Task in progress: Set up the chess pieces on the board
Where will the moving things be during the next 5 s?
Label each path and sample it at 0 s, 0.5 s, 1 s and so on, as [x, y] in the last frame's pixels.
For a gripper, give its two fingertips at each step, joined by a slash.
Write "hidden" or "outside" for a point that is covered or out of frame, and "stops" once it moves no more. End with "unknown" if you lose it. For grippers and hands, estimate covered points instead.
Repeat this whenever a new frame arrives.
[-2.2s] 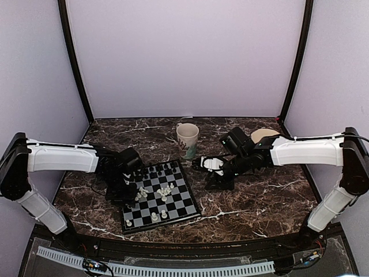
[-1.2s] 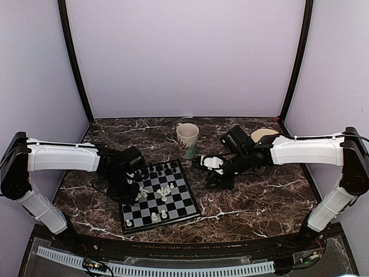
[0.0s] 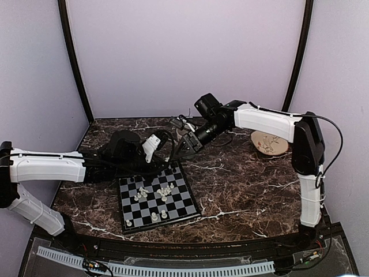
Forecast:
white chess piece: [168, 159] [168, 159] [168, 159] [168, 159] [169, 158] [183, 156] [178, 200] [178, 205] [180, 208] stops
robot's left gripper: [165, 162]/[168, 165] [164, 162]/[167, 164] [164, 161]/[167, 164] [164, 161]/[167, 164] [154, 151]/[165, 160] [134, 117]/[148, 122] [122, 122]/[135, 125] [123, 123]/[136, 125] [124, 123]/[137, 125] stops
robot's right gripper: [173, 157]/[175, 157] [167, 164]/[169, 164] [166, 160]/[168, 161] [167, 159]/[168, 159] [169, 156]/[170, 156] [186, 153]/[186, 152] [181, 200]/[181, 199] [181, 205]/[180, 204] [181, 209]/[180, 208] [182, 213]/[182, 208] [183, 214]/[182, 207]

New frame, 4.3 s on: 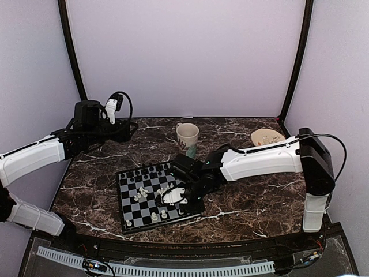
robot's left gripper: [124, 123]/[137, 126] [126, 124]/[138, 127] [130, 127]/[140, 129] [142, 158]/[149, 161] [144, 173]/[150, 178] [139, 174]/[144, 180] [139, 179]/[143, 185] [140, 183]/[144, 189] [138, 183]/[142, 189] [136, 182]/[140, 189] [135, 184]/[140, 191]
robot's right gripper: [182, 211]/[182, 210] [183, 214]/[182, 208] [185, 195]/[185, 186] [215, 176]/[217, 169] [220, 173]/[222, 167] [217, 172]/[219, 167] stops

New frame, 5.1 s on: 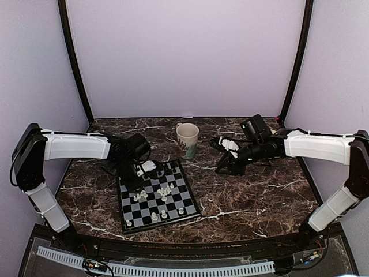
white chess bishop: [142, 190] [142, 191] [142, 191] [144, 187] [155, 163] [171, 159] [172, 158] [173, 158] [180, 162] [182, 178] [174, 206]
robot's left gripper: [135, 185]/[140, 192] [136, 188]/[140, 194] [137, 189]/[140, 195] [137, 185]/[139, 189] [157, 163]/[159, 166] [170, 161]/[172, 162] [173, 160]/[175, 162] [172, 160]/[176, 163] [151, 135]/[169, 143] [130, 109]/[150, 114] [120, 117]/[140, 119]
robot's right gripper: [216, 171]/[218, 165] [216, 171]/[218, 165] [216, 172]/[218, 166] [217, 171]/[218, 166] [201, 142]/[203, 138] [184, 155]/[186, 154] [175, 158]/[177, 158] [175, 158]/[175, 158] [186, 157]/[186, 156] [180, 176]/[181, 174] [174, 206]/[174, 204]

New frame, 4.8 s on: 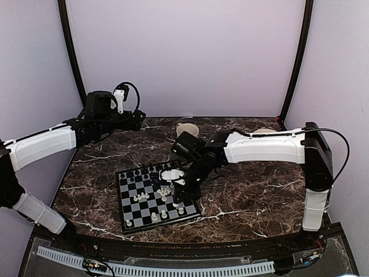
white chess bishop: [176, 203] [172, 211] stops
robot's left gripper: [124, 113]/[144, 115] [122, 117]/[140, 120] [123, 117]/[141, 120] [124, 117]/[141, 120] [124, 118]/[142, 121] [136, 123]/[148, 128] [164, 153]/[171, 159] [166, 180]/[172, 187] [163, 185]/[167, 192] [163, 190]/[166, 195] [160, 193]/[164, 199]
robot's right gripper: [176, 202]/[176, 200] [171, 212]/[171, 210] [172, 213]/[172, 210] [173, 215]/[172, 210] [171, 213]/[171, 205] [199, 179]/[200, 171] [227, 169]/[229, 163] stops

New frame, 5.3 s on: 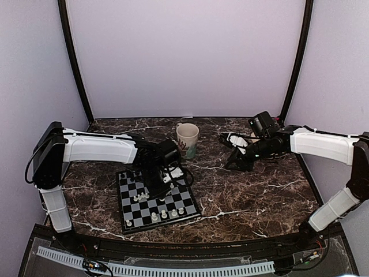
white chess bishop: [162, 198] [154, 202] [147, 206] [144, 210] [145, 215] [145, 219] stops
robot's left gripper: [161, 196]/[163, 198] [160, 189]/[161, 190] [143, 201]/[144, 203] [143, 211]/[144, 212] [145, 216]/[146, 218] [144, 217]/[146, 219] [145, 217]/[147, 220] [143, 214]/[148, 220] [155, 176]/[162, 184] [170, 172]/[176, 178] [171, 172]/[177, 178]
robot's right gripper: [226, 167]/[229, 161] [226, 168]/[228, 162] [225, 169]/[228, 163] [225, 169]/[227, 164] [225, 169]/[227, 164] [225, 169]/[227, 164] [225, 169]/[227, 164] [225, 170]/[227, 164] [220, 140]/[222, 134] [216, 137]/[223, 120] [214, 129]/[226, 115]

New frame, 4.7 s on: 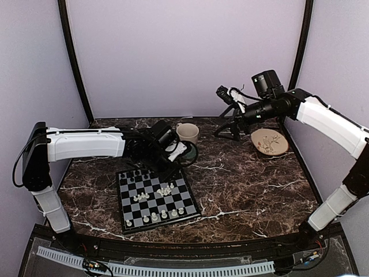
white chess pawn: [172, 186] [172, 186] [172, 186] hidden hidden hidden hidden [188, 200] stops
robot's left gripper: [171, 172]/[177, 178] [171, 174]/[176, 179] [170, 176]/[174, 181] [170, 182]/[173, 185] [175, 183]/[176, 185] [188, 195]/[189, 196] [190, 196]/[191, 197] [189, 198]/[189, 199] [188, 199]/[189, 202] [187, 198]/[189, 204] [178, 176]/[181, 181]
robot's right gripper: [215, 134]/[221, 118] [216, 137]/[228, 123] [222, 149]/[231, 137] [222, 149]/[230, 137] [222, 149]/[230, 137] [237, 153]/[245, 144] [239, 150]/[247, 141] [239, 150]/[246, 141] stops

